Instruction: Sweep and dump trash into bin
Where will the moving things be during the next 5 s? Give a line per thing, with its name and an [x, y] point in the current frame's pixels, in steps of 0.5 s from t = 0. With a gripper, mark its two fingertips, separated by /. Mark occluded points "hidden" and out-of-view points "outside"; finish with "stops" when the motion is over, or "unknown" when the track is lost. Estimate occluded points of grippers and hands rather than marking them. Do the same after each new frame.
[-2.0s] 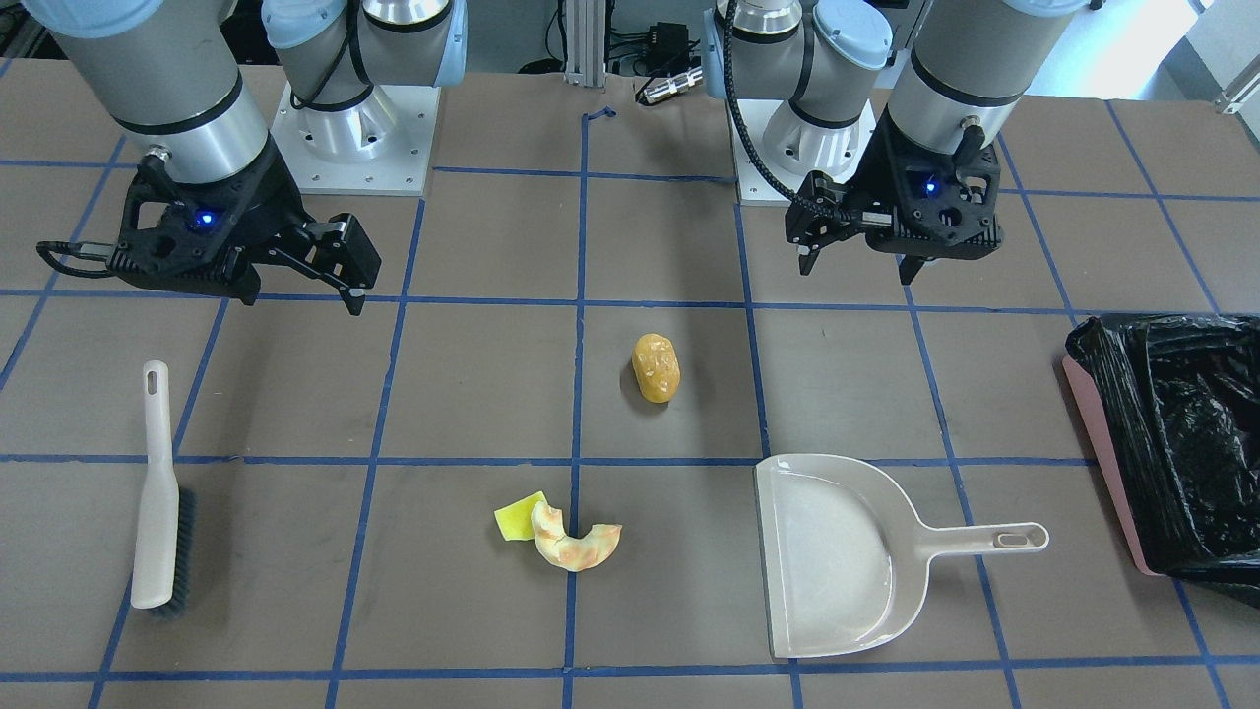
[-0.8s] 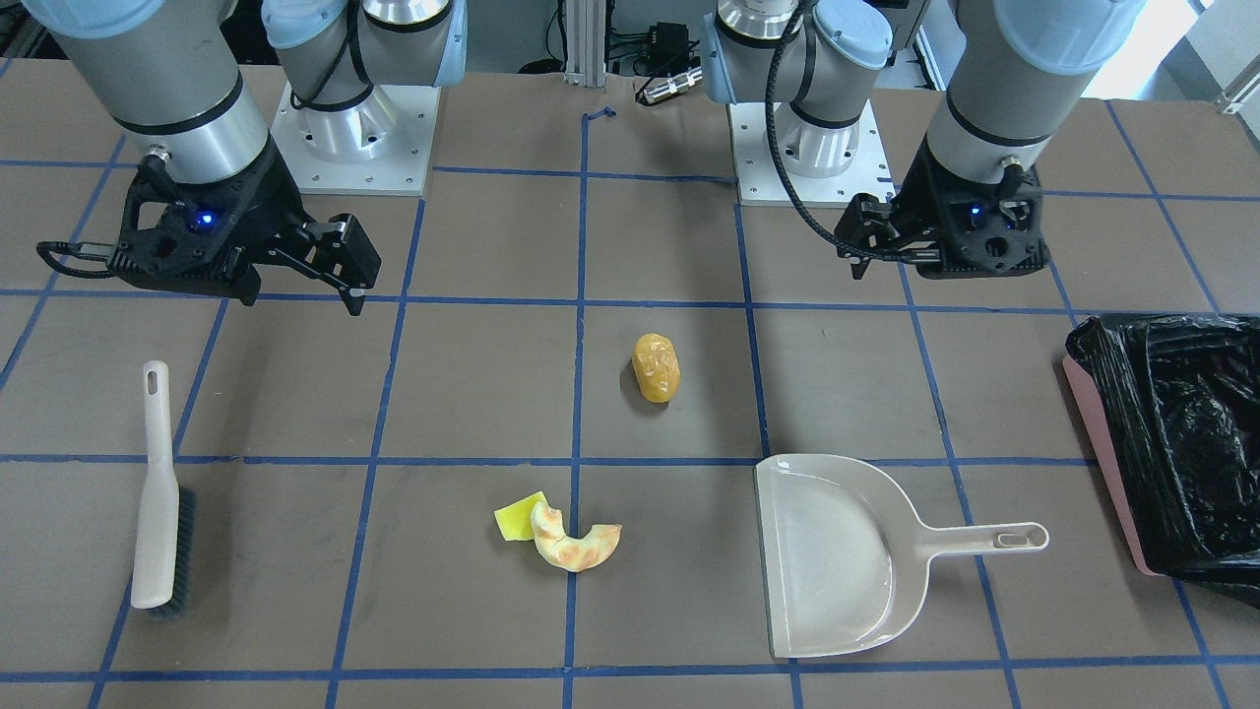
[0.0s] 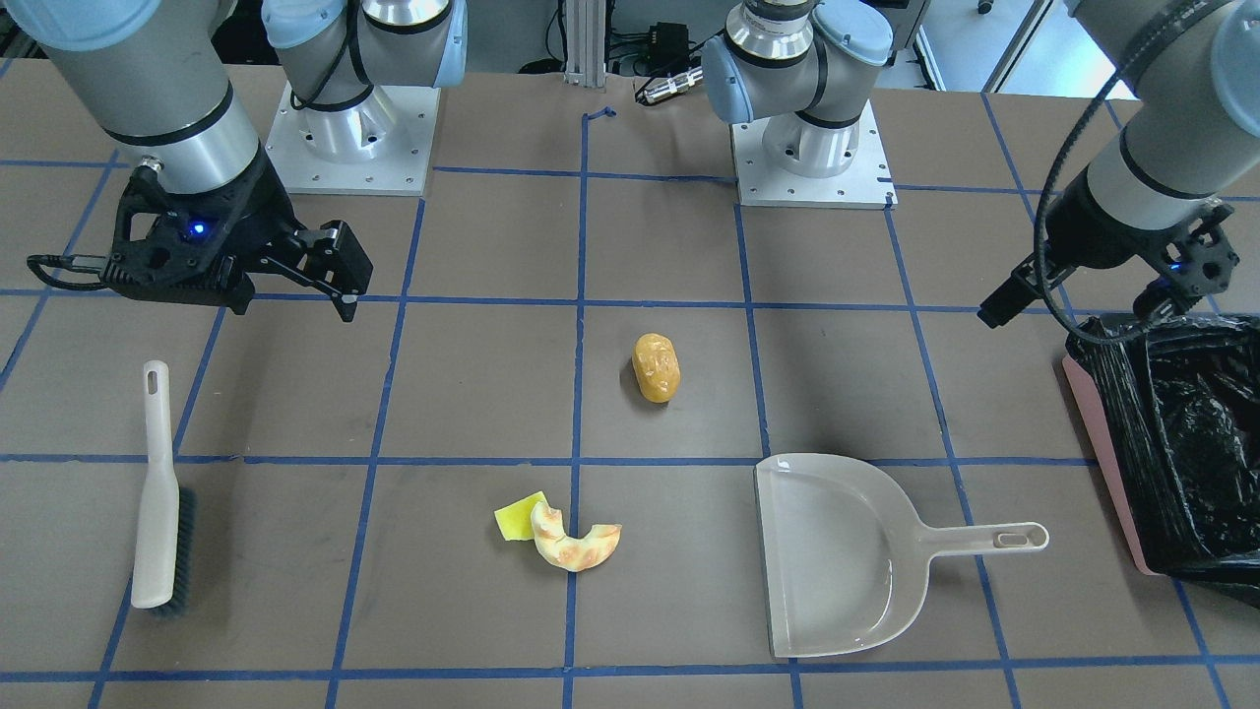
robot's left gripper: [1041, 273]/[985, 321] [1033, 332]/[1018, 403] [1057, 421]/[1064, 498] [1054, 500]/[1073, 578] [1032, 519]/[1058, 598] [1024, 519]/[1048, 598] [1008, 500]/[1028, 577] [999, 488]/[1015, 564] [995, 491]/[1009, 562] [988, 506]/[998, 558] [988, 529]/[994, 557]
robot's right gripper: [348, 315]/[251, 307] [289, 326]/[190, 325] [215, 357]/[116, 369] [207, 367]/[119, 385] [204, 364]/[118, 385] [192, 385]/[105, 403] [199, 390]/[114, 405] [206, 403]/[125, 418] [198, 409]/[129, 422] stops

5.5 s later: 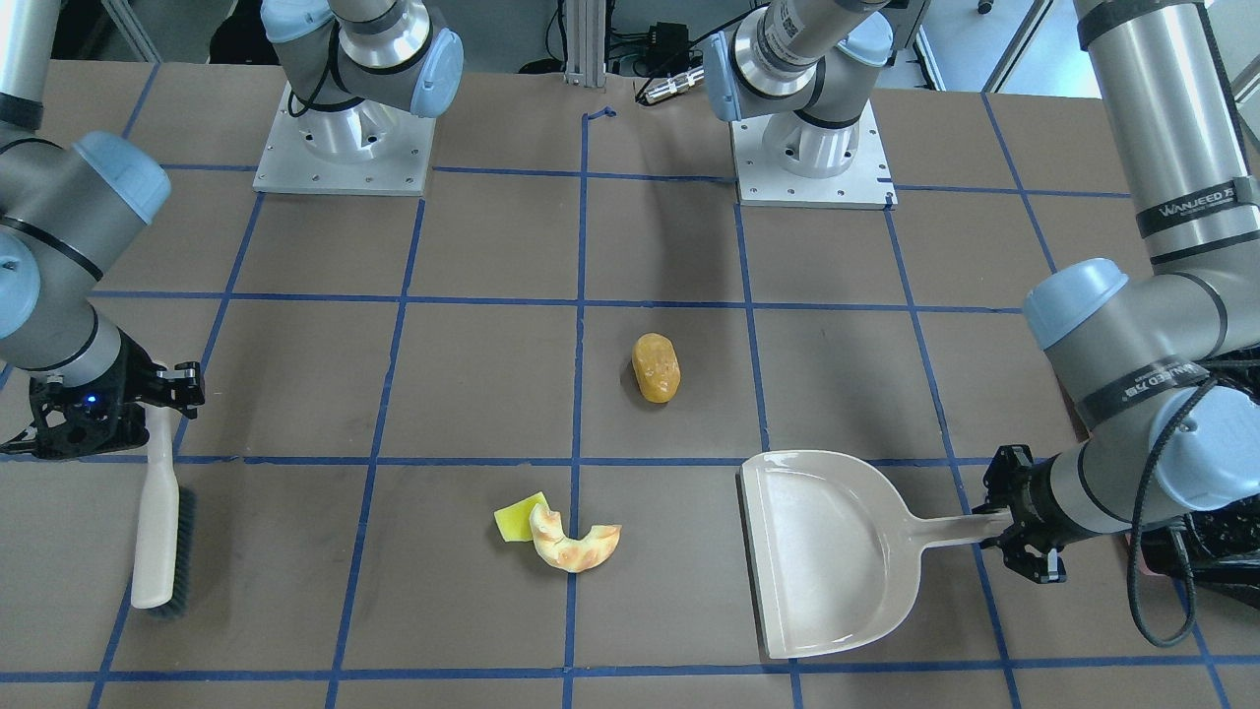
white hand brush: [160, 506] [160, 506] [160, 506] [160, 506] [158, 509] [156, 512] [187, 521] [264, 537] [341, 554] [406, 561] [444, 547]
beige dustpan: [843, 547] [810, 544] [777, 541] [745, 538] [725, 538] [706, 539] [693, 539] [687, 539] stops
robot's left gripper: [979, 515]/[986, 543] [957, 517]/[964, 547] [919, 518]/[924, 548] [889, 514]/[893, 544] [866, 510]/[868, 540] [846, 522]/[847, 552] [831, 528]/[832, 558] [827, 529]/[827, 558] [820, 527]/[821, 556] stops
robot's right gripper: [193, 410]/[142, 418] [188, 412]/[150, 418] [189, 412]/[151, 417] [190, 412]/[154, 417] [186, 412]/[160, 416] [180, 414]/[156, 417] [199, 426]/[174, 428] [284, 442]/[259, 442] [381, 457]/[358, 457] [439, 449]/[416, 448] [467, 439]/[445, 437]

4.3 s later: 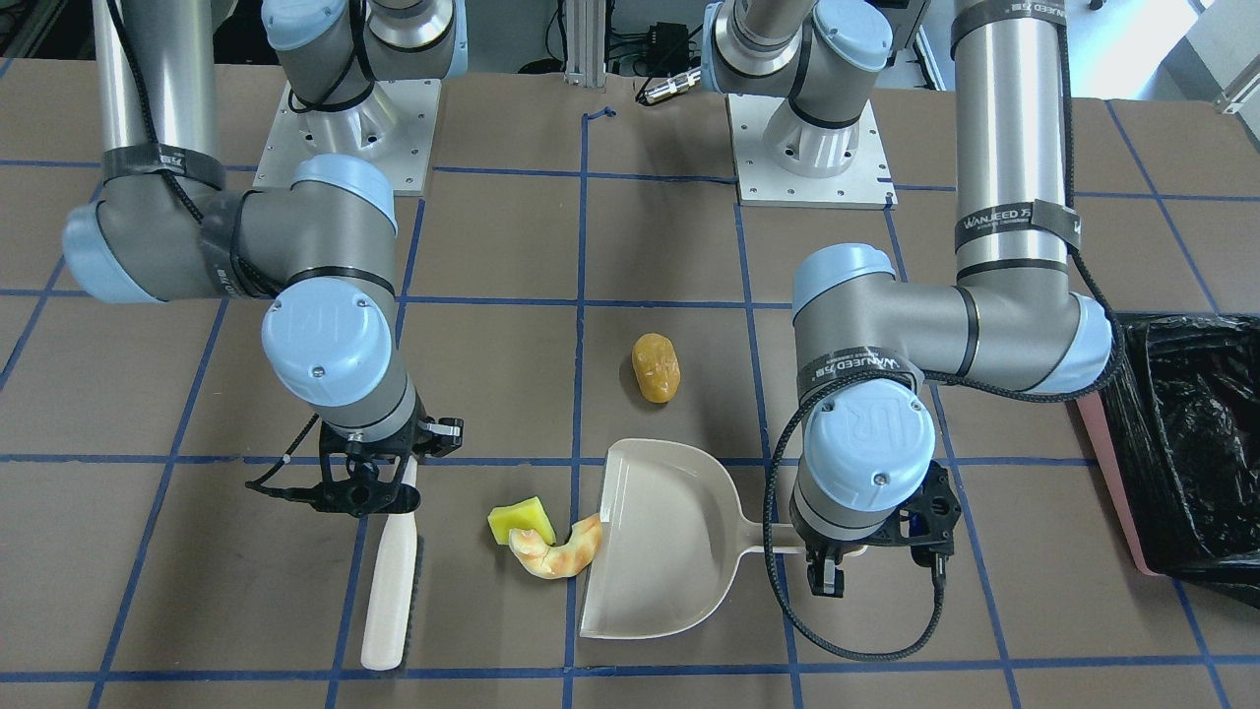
white hand brush: [394, 565] [432, 551] [470, 537] [504, 528] [533, 524] [562, 520] [562, 524] [561, 528] [507, 543] [454, 559] [400, 574]
beige dustpan: [677, 538] [677, 538] [677, 538] [674, 538] [666, 538] [658, 538] [643, 535] [628, 532] [665, 520] [701, 507] [737, 495]
croissant: [557, 551] [557, 551] [557, 551] [570, 556] [596, 564] [623, 573] [625, 576] [626, 579] [663, 567] [699, 556] [735, 544]
yellow-green sponge piece: [520, 520] [528, 520] [535, 520] [554, 521] [586, 523] [617, 526] [622, 529] [626, 532] [661, 520] [695, 507] [730, 495]
robot's left gripper: [817, 527]/[817, 557] [817, 527]/[817, 557] [818, 527]/[818, 557] [816, 527]/[816, 557] [808, 530]/[808, 560] [800, 535]/[799, 564] [781, 535]/[779, 564] [768, 532]/[767, 560] [782, 527]/[782, 555] [821, 516]/[824, 545] [887, 488]/[890, 518]
robot's right gripper: [421, 454]/[398, 453] [461, 441]/[439, 439] [496, 429]/[475, 428] [528, 424]/[507, 422] [555, 421]/[534, 419] [587, 423]/[567, 421] [600, 424]/[579, 422] [589, 425]/[567, 423] [566, 427]/[543, 425] [515, 437]/[492, 435] [432, 456]/[407, 455]

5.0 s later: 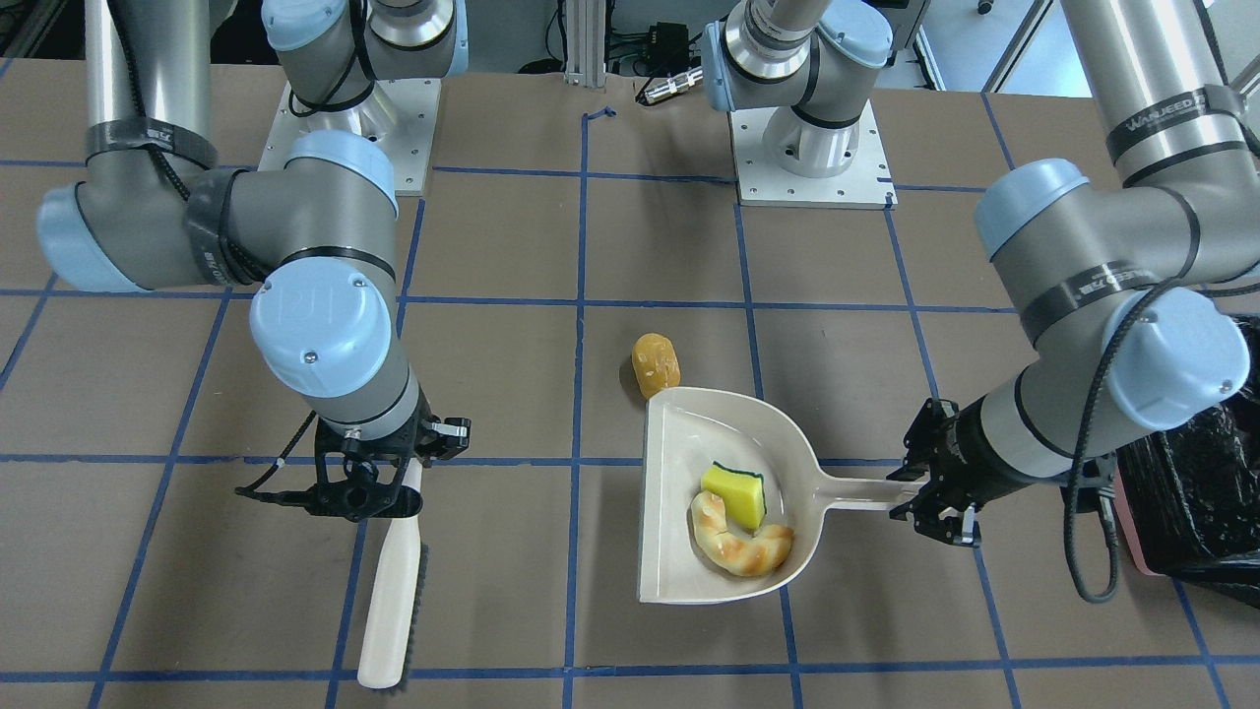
white hand brush: [396, 575] [430, 509] [465, 444] [515, 413] [565, 383] [599, 364] [620, 355] [640, 347] [649, 350] [652, 358] [638, 372]
beige dustpan: [740, 494] [765, 451] [789, 409] [785, 398] [782, 387] [771, 385] [755, 390] [739, 394] [721, 392] [703, 388] [700, 386]
orange-brown potato-shaped lump: [656, 368] [656, 368] [656, 368] [656, 368] [656, 368] [660, 368] [669, 368] [679, 368] [686, 369] [692, 370] [707, 372]
croissant: [738, 544] [762, 498] [785, 454] [783, 440] [781, 426] [771, 422] [754, 427] [737, 432] [718, 434] [699, 436] [694, 439]
yellow-green sponge piece: [732, 494] [759, 453] [783, 413] [780, 401] [777, 388] [768, 385] [752, 391] [737, 396] stops
robot's left gripper: [891, 484]/[895, 514] [932, 428]/[934, 456] [927, 408]/[929, 434] [927, 379]/[929, 404] [917, 361]/[919, 385] [893, 369]/[895, 393] [879, 376]/[881, 400] [865, 378]/[866, 402] [833, 385]/[833, 408] [809, 396]/[807, 418] [813, 397]/[811, 420]
robot's right gripper: [427, 457]/[403, 456] [406, 419]/[382, 418] [482, 341]/[460, 341] [563, 301]/[543, 301] [592, 279]/[572, 278] [615, 270]/[596, 269] [630, 263]/[611, 261] [668, 261]/[650, 258] [697, 269]/[679, 266] [715, 275]/[696, 271] [684, 278]/[665, 273]

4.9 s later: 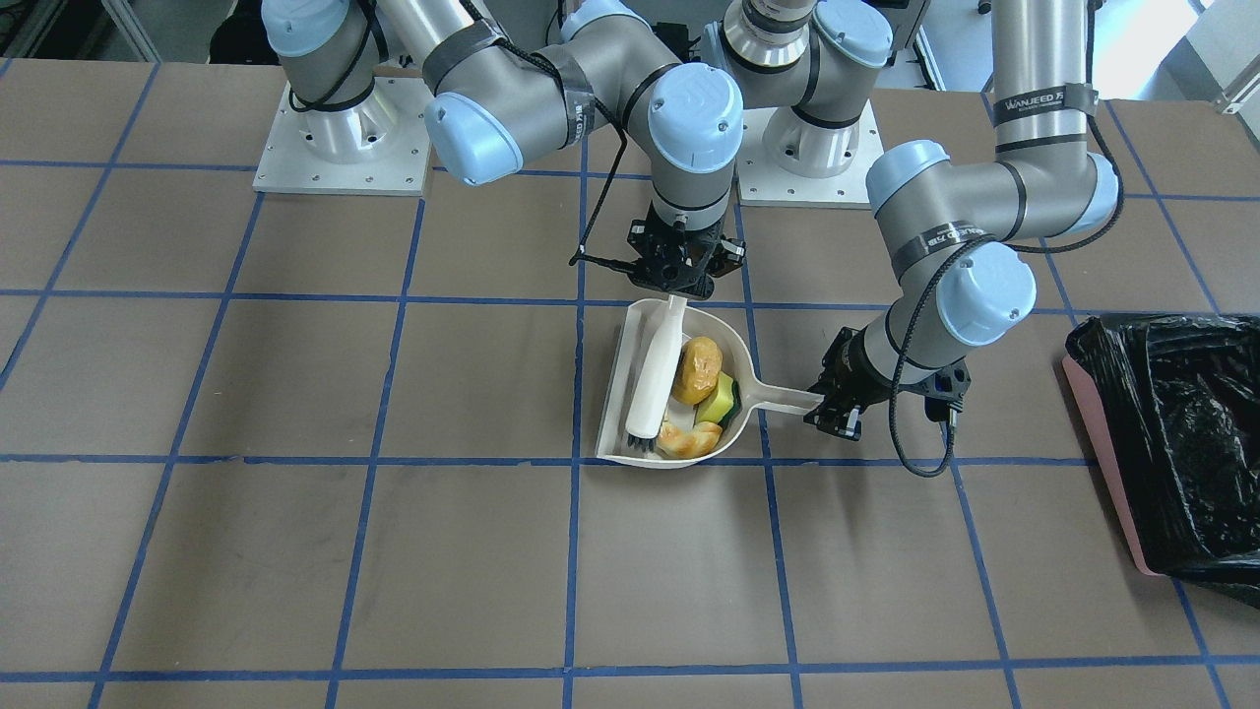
white hand brush: [656, 364] [571, 400] [487, 436] [374, 479] [255, 516] [181, 531] [158, 537] [159, 539] [150, 535] stops
beige dustpan: [689, 384] [742, 395] [795, 406] [863, 420] [952, 433] [1047, 439] [1131, 440] [1210, 438] [1247, 433] [1258, 425] [1258, 413]
orange-brown potato-shaped lump: [697, 370] [747, 379] [797, 387] [863, 398] [948, 406] [1038, 407] [1133, 404] [1229, 399] hidden hidden hidden
croissant: [683, 437] [736, 448] [788, 459] [859, 473] [952, 486] [1050, 491] [1143, 488] [1235, 481] hidden hidden hidden
yellow-green sponge piece: [717, 398] [770, 408] [823, 418] [893, 430] [983, 440] [1078, 444] hidden hidden hidden hidden hidden
robot's left gripper: [811, 397]/[809, 420] [833, 400]/[832, 424] [906, 409]/[908, 434] [1003, 411]/[1007, 437] [1085, 421]/[1095, 448] [1172, 415]/[1184, 441] outside outside outside outside outside
robot's right gripper: [692, 278]/[673, 274] [640, 269]/[620, 264] [540, 309]/[518, 306] [401, 369]/[377, 367] [284, 412]/[259, 411] [207, 424]/[182, 423] [191, 447]/[167, 445] [195, 446]/[171, 445] [185, 434]/[161, 433] [187, 430]/[163, 428] [199, 433]/[176, 433]

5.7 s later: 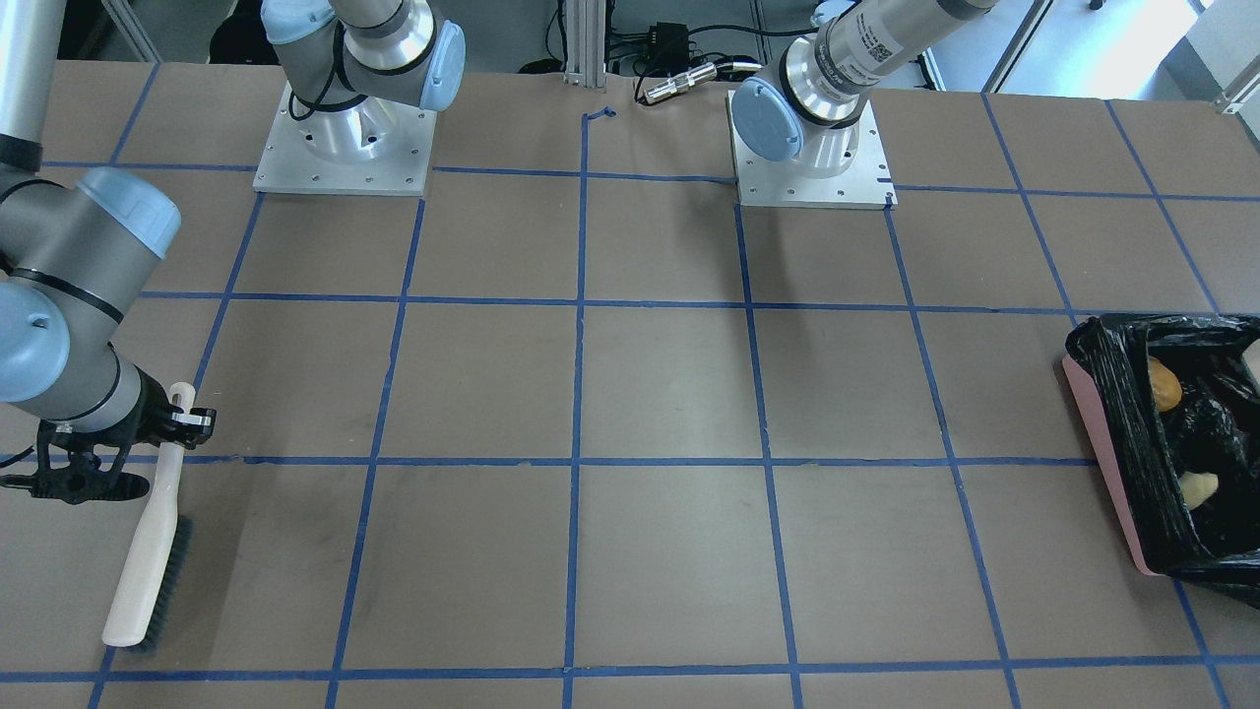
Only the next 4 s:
beige dustpan: [1258, 394] hidden hidden hidden hidden hidden [1254, 497] [1205, 578] [1111, 622]
robot's right gripper: [191, 440]/[167, 439] [190, 443]/[163, 442] [192, 446]/[157, 444] [181, 459]/[117, 456] [184, 446]/[82, 444] [237, 393]/[131, 392] [265, 382]/[159, 380] [294, 355]/[192, 350] [293, 308]/[189, 301]

